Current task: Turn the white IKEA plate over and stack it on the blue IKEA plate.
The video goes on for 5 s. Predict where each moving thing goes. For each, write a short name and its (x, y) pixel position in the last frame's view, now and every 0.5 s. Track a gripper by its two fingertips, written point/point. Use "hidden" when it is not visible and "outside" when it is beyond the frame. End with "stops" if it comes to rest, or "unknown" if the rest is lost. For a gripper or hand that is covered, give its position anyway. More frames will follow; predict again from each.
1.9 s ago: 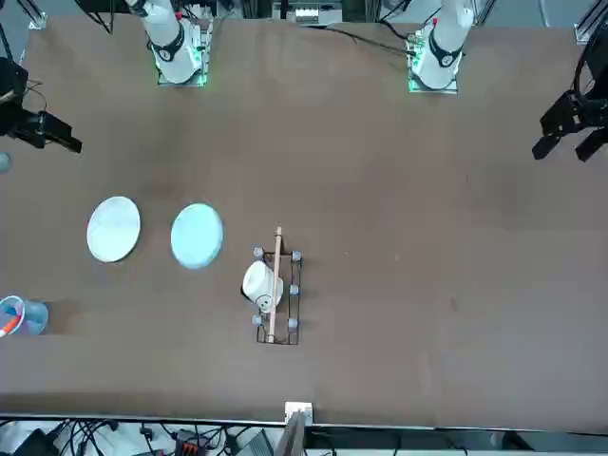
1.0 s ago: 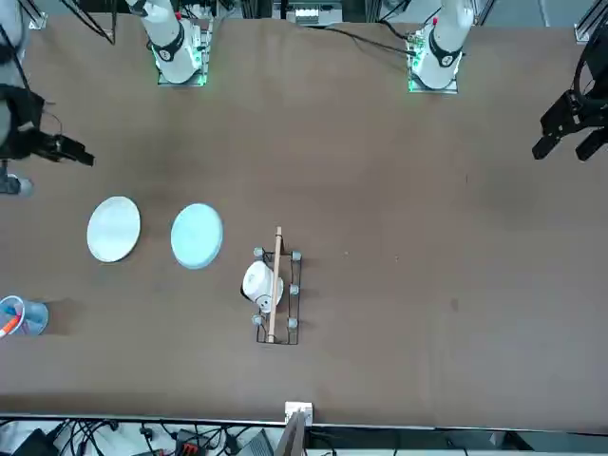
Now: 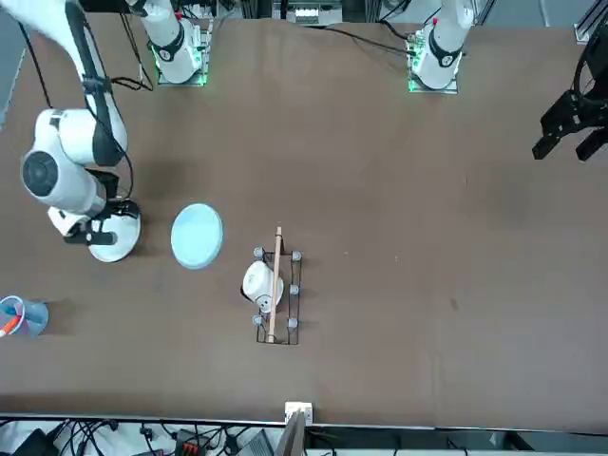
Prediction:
white plate: (113, 229) (113, 229) (113, 229) (112, 228) (108, 223) (111, 216) (135, 200) (165, 195) (192, 204) (205, 211) (206, 214)
left gripper: (139, 211)/(137, 217) (149, 215)/(147, 220) (149, 215)/(146, 221) (147, 216)/(143, 221) (142, 216)/(139, 221) (142, 211)/(140, 216) (157, 193)/(155, 197) (174, 180)/(173, 184) (187, 179)/(186, 183) (191, 182)/(192, 186) (190, 183)/(192, 189)

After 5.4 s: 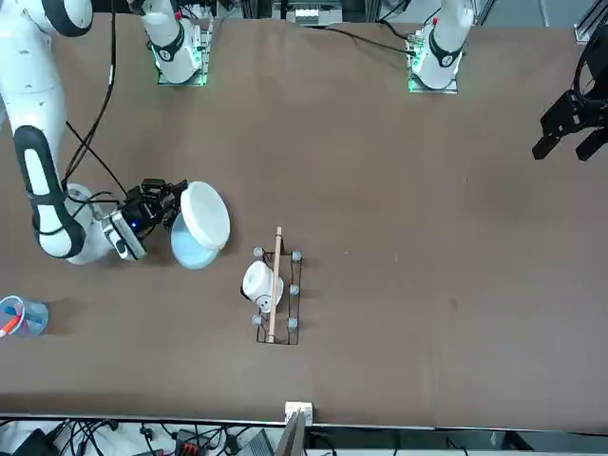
white plate: (205, 216) (208, 215) (208, 216) (202, 220) (199, 224) (195, 228) (195, 231) stops
left gripper: (188, 184)/(191, 190) (191, 184)/(193, 191) (190, 186)/(193, 192) (183, 190)/(185, 197) (178, 196)/(180, 204) (166, 202)/(170, 218) (145, 208)/(148, 230) (124, 214)/(127, 243) (112, 222)/(108, 251) (116, 233)/(99, 254) (145, 229)/(129, 243)

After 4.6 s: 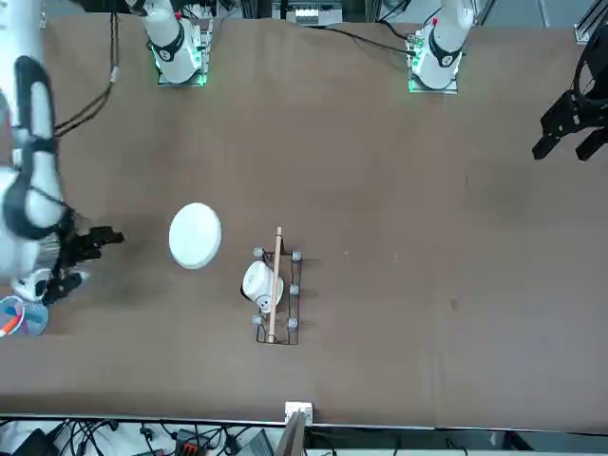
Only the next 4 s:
left gripper: (123, 237)/(102, 253) (153, 227)/(138, 239) (182, 217)/(174, 226) (203, 209)/(201, 216) (206, 210)/(204, 217) (200, 212)/(198, 219) (174, 210)/(158, 215) (140, 193)/(108, 194) (110, 163)/(73, 164)

